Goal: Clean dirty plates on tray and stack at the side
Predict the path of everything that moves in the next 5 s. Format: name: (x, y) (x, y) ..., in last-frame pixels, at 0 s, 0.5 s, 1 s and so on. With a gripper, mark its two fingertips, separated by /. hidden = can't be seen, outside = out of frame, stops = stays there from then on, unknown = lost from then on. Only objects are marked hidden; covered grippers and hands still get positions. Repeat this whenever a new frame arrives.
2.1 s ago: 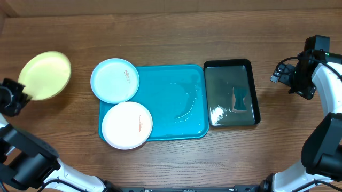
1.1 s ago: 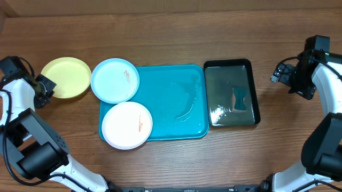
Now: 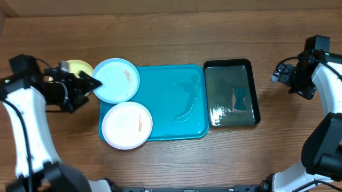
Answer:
white plate: (127, 125) (127, 125) (127, 125) (127, 125) (127, 125) (134, 126) (149, 120) (163, 109) (171, 101) (167, 100) (165, 101)
robot's left gripper: (91, 99)/(105, 85) (97, 112)/(116, 105) (97, 122)/(111, 116) (97, 128)/(106, 124) (100, 136)/(107, 132) (108, 136)/(108, 136) (125, 130)/(125, 130) (141, 117)/(141, 117) (148, 110)/(148, 110) (144, 109)/(144, 109) (141, 113)/(148, 109)

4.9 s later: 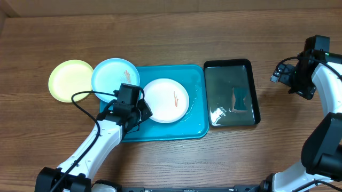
robot's left gripper: (143, 112)/(145, 111) (139, 108)/(148, 104) (142, 116)/(150, 113) (144, 114)/(149, 112) (144, 114)/(147, 113) stops
robot's right gripper: (273, 81)/(297, 93) (273, 81)/(297, 93) (273, 81)/(297, 93) (273, 81)/(297, 93) (273, 81)/(297, 93) (273, 81)/(297, 93) (273, 81)/(297, 93) (261, 70)/(279, 83) (239, 96)/(252, 100) (233, 97)/(248, 97) (234, 98)/(248, 98)

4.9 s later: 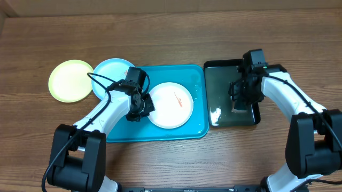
green sponge: (239, 100) (240, 100) (240, 101) (235, 98) (229, 98) (227, 99) (227, 99) (229, 99) (229, 101) (229, 99) (229, 97)
robot's right gripper: (233, 97)/(247, 98) (235, 101)/(246, 102) (237, 102)/(243, 103) (232, 98)/(232, 98) (227, 98)/(227, 98) (228, 99)/(228, 99) (230, 102)/(230, 102) (228, 99)/(229, 99) (230, 98)/(230, 98) stops

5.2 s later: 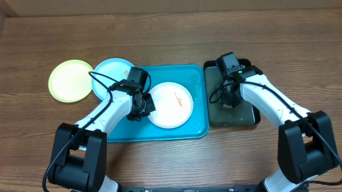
green sponge: (229, 97) (230, 93) (231, 89) (232, 96) (211, 83) (188, 92) (183, 96) (184, 97) (184, 98) (177, 99) (185, 92)
robot's right gripper: (230, 97)/(230, 97) (230, 98)/(230, 97) (233, 88)/(233, 88) (232, 97)/(232, 97) (213, 81)/(213, 81) (185, 95)/(185, 95) (184, 97)/(184, 97) (183, 97)/(184, 97) (184, 99)/(184, 99) (169, 109)/(169, 109) (180, 94)/(180, 94)

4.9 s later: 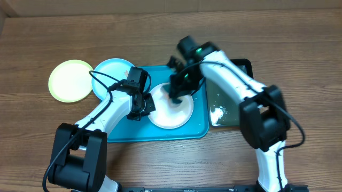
white plate: (170, 106) (170, 106) (170, 106) (170, 106) (170, 106) (170, 105) (176, 98) (191, 79) (211, 66) (233, 61) (243, 55)
green sponge: (174, 93) (230, 85) (234, 89) (238, 92) (239, 93) (239, 93) (239, 93) (239, 93) (239, 93) (239, 93) hidden
robot's left gripper: (146, 112)/(146, 112) (146, 112)/(146, 112) (146, 112)/(146, 112) (146, 112)/(146, 112) (144, 112)/(149, 111) (146, 112)/(147, 112) (146, 97)/(146, 97) (161, 70)/(161, 70) (186, 68)/(186, 68) (212, 61)/(212, 61) (228, 55)/(228, 55)
robot's right gripper: (171, 99)/(171, 99) (228, 86)/(228, 86) (237, 93)/(245, 93) (239, 77)/(258, 79) (274, 75)/(298, 86) (278, 69)/(302, 80) stops

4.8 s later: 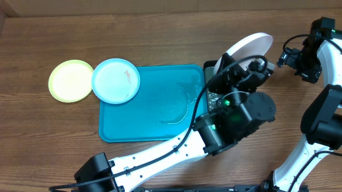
white plate: (243, 55) (242, 55) (232, 78) (218, 84) (164, 62) (78, 61) (65, 67) (59, 72) (70, 75) (72, 81) (73, 81)
robot's left gripper: (226, 55)/(226, 56) (227, 55)/(227, 55) (218, 81)/(218, 81) (202, 84)/(203, 84) (136, 66)/(136, 66) (49, 84)/(49, 84) (39, 91)/(39, 91) (36, 86)/(36, 86) (47, 86)/(49, 84) (57, 83)/(66, 76) (90, 71)/(101, 69)

